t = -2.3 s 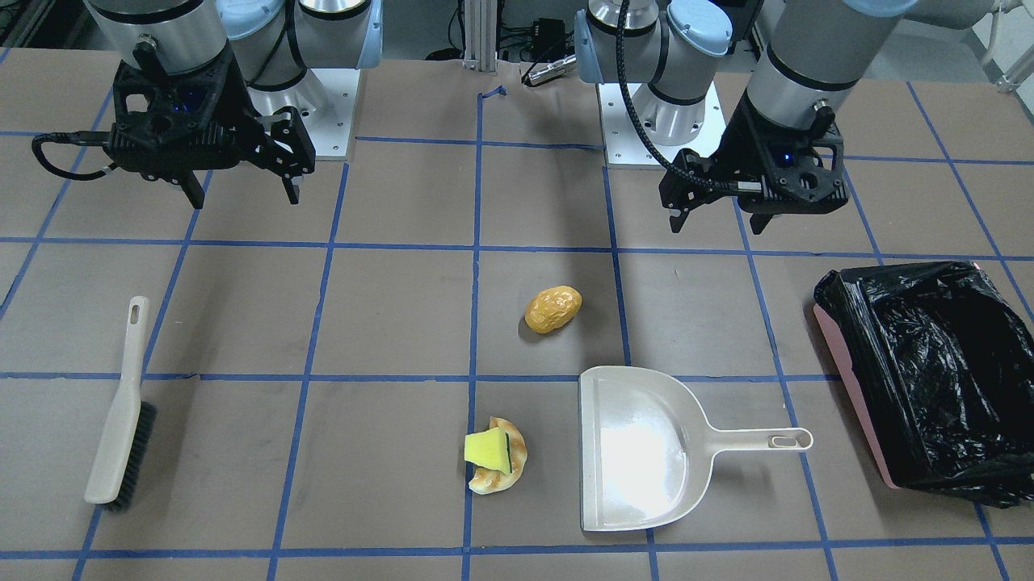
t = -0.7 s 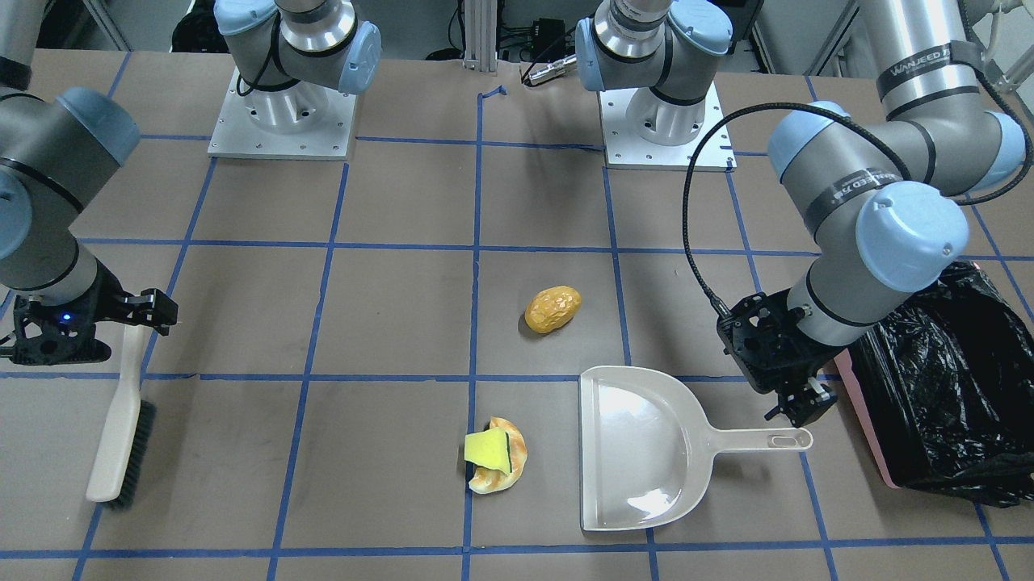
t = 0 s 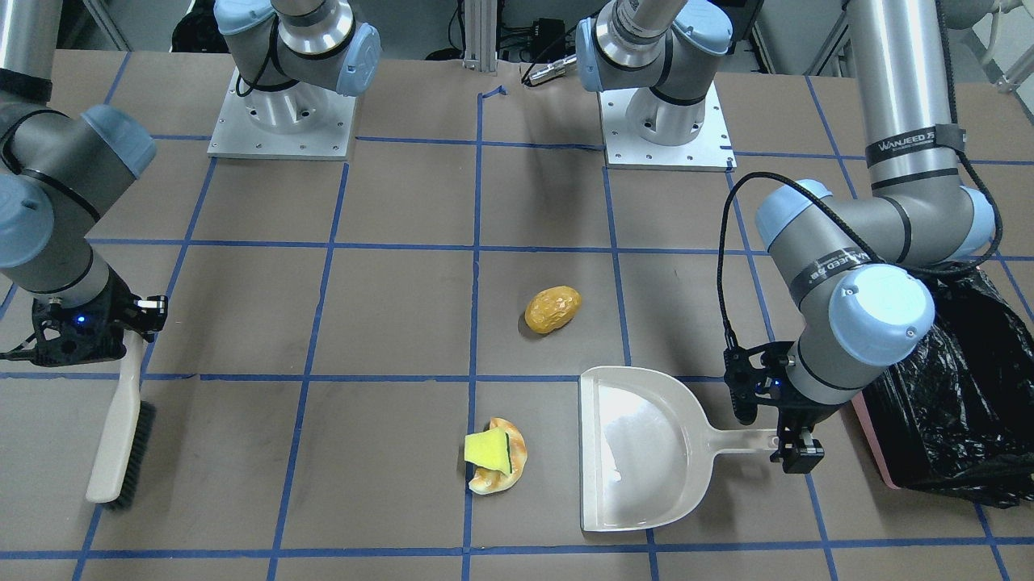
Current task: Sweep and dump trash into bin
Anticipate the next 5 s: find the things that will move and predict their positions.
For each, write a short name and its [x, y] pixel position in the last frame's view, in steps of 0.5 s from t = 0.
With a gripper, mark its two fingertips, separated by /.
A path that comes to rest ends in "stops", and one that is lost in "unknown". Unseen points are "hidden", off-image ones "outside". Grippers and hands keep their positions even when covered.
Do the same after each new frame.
white hand brush with black bristles: [123, 413] [155, 425] [187, 438] [309, 428] [445, 418] [551, 422] [556, 403] [507, 371] [464, 341] [464, 321] [465, 300]
white dustpan: [659, 447] [658, 446] [656, 446] [656, 445] [656, 444] [656, 444] [659, 413] [664, 366] [668, 324] [660, 324] [652, 323]
yellow sponge piece: [488, 450] [488, 450] [488, 450] [488, 450] [526, 449] [638, 445] [682, 414] [689, 368] [694, 327] [685, 323] [676, 318]
curved croissant: [504, 458] [504, 458] [504, 458] [504, 458] [535, 461] [627, 470] [661, 442] [663, 395] [665, 353] [661, 350] [657, 347]
robot's left gripper: [775, 458]/[762, 395] [770, 466]/[758, 408] [765, 451]/[760, 426] [764, 448]/[760, 426] [764, 446]/[759, 424] [764, 445]/[760, 423] [765, 444]/[760, 422] [775, 401]/[772, 381] [768, 331]/[766, 312] [760, 311]/[755, 293] [750, 309]/[744, 291]
robot's right gripper: [156, 336]/[121, 340] [133, 344]/[112, 346] [183, 352]/[161, 353] [339, 340]/[321, 338] [468, 339]/[451, 338] [570, 341]/[553, 341] [609, 329]/[591, 329] [553, 308]/[534, 306] [487, 249]/[469, 246] [469, 225]/[453, 219] [499, 227]/[484, 222]

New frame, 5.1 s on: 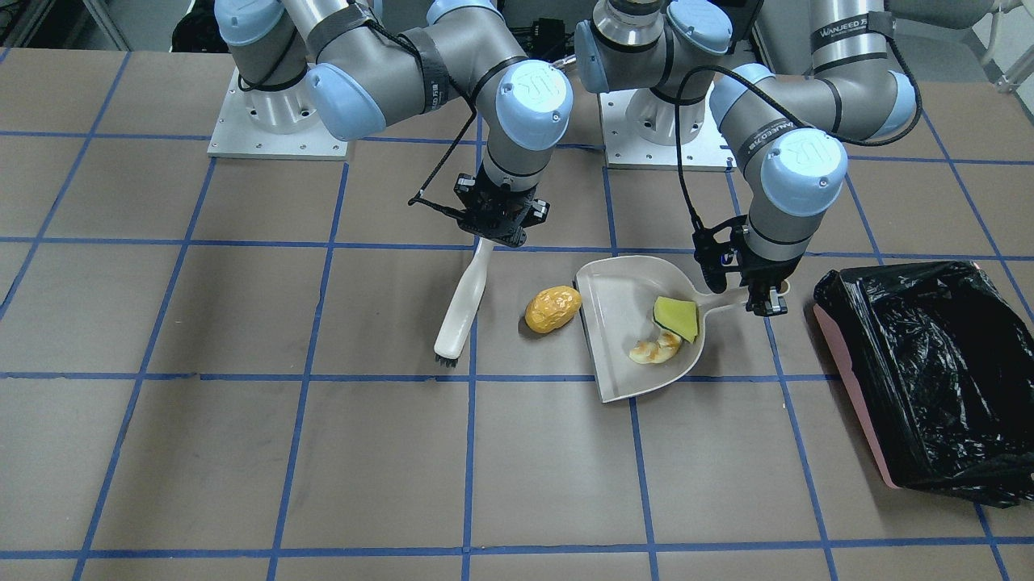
white hand brush with black bristles: [465, 297] [489, 303] [513, 308] [547, 314] [592, 318] [570, 325] [420, 375] [249, 429] [190, 426] [132, 423] [102, 421]
white dustpan: [651, 323] [649, 319] [647, 315] [646, 313] [646, 313] [650, 316] [683, 328] [744, 333] [841, 304] [937, 275] [989, 263]
orange-yellow potato: [553, 308] [556, 310] [560, 311] [584, 321] [631, 341] [645, 351] [686, 365] [758, 370] [863, 338] [968, 306] [1028, 287]
yellow sponge piece: [675, 318] [673, 313] [670, 309] [666, 305] [659, 301] [663, 304] [700, 313] [764, 315] [864, 283] [963, 251] [1000, 250]
curved croissant: [656, 347] [653, 343] [651, 338] [654, 336] [665, 336] [673, 338] [712, 347] [776, 348] [865, 312] [954, 277] [994, 274]
robot's left gripper: [750, 308]/[744, 290] [749, 308]/[743, 290] [743, 302]/[738, 284] [742, 301]/[737, 283] [743, 301]/[737, 283] [747, 303]/[741, 285] [785, 309]/[777, 291] [850, 311]/[838, 293] [974, 266]/[954, 249] outside outside
robot's right gripper: [501, 226]/[485, 221] [508, 225]/[493, 219] [534, 246]/[519, 241] [575, 239]/[560, 237] [613, 244]/[597, 244] [567, 248]/[551, 250] [473, 277]/[455, 278] [246, 335]/[224, 335] [142, 369]/[121, 368] [119, 358]/[98, 357] [133, 342]/[113, 341]

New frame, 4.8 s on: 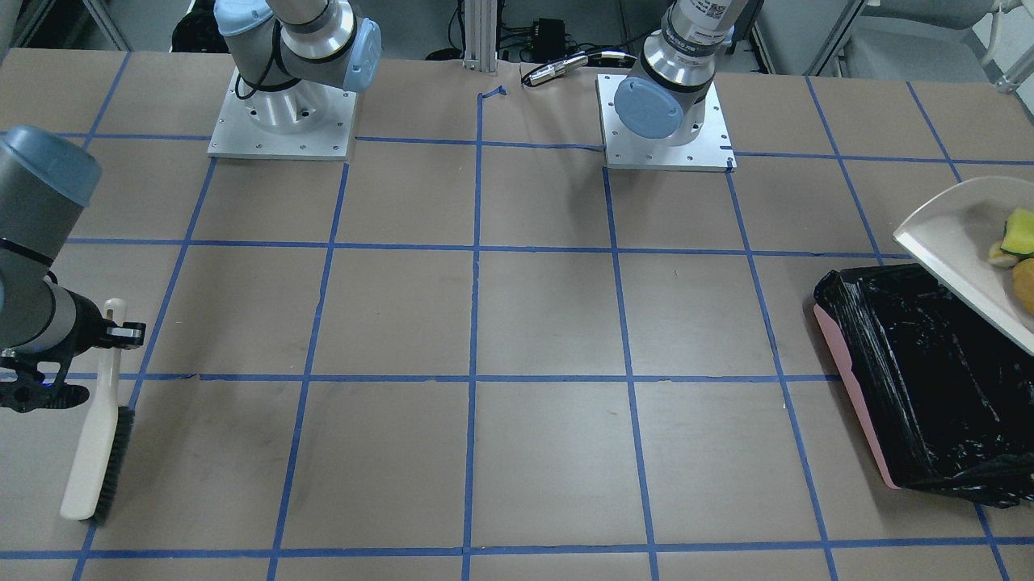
white hand brush with black bristles: [99, 421] [106, 422] [113, 422] stops
white dustpan: [992, 258] [986, 269] [979, 279] [956, 298] [856, 357] [756, 416] [678, 452] [638, 447] [641, 448] stops
yellow sponge piece: [1019, 232] [975, 274] [930, 315] [893, 349] hidden hidden hidden [893, 349] stops
curved croissant: [1005, 257] [979, 296] [953, 336] [932, 368] stops
robot's left gripper: outside outside outside outside [981, 333]/[967, 311] [833, 418]/[823, 395] [793, 459]/[786, 436] [746, 463]/[744, 441] [752, 467]/[750, 444] [773, 475]/[768, 429] [788, 427]/[769, 368]
robot's right gripper: [127, 344]/[107, 343] [134, 351]/[112, 350] [140, 361]/[92, 360] [116, 375]/[51, 373] [86, 369]/[5, 372] [161, 301]/[70, 310] [253, 253]/[171, 257] [260, 247]/[176, 251] stops

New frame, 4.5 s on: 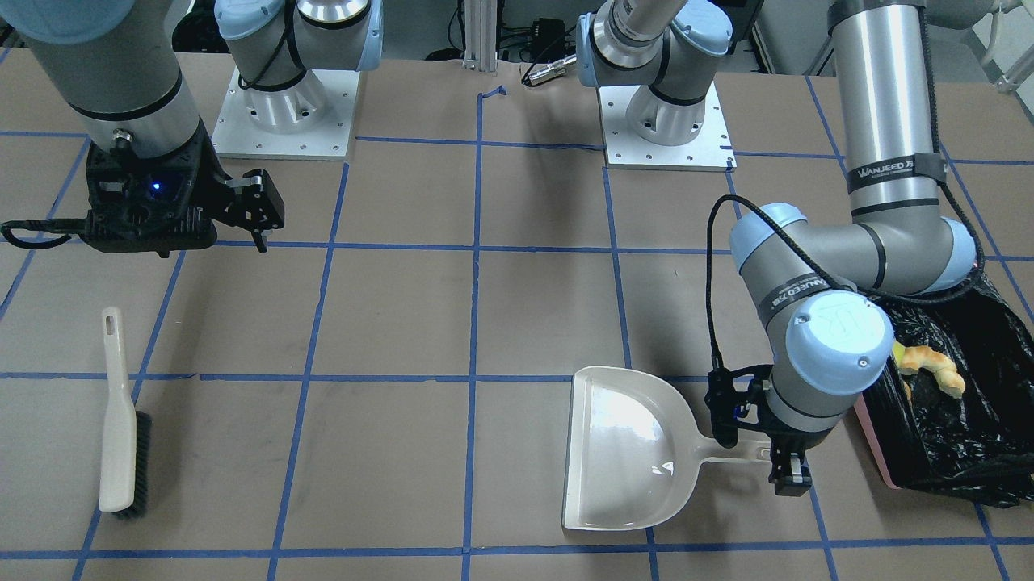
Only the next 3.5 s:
robot's left gripper: [774, 475]/[768, 428] [788, 426]/[768, 368] [747, 328]/[699, 275] [737, 245]/[657, 215] [745, 206]/[666, 195] [744, 196]/[665, 184] [762, 180]/[679, 168] [756, 188]/[676, 177]

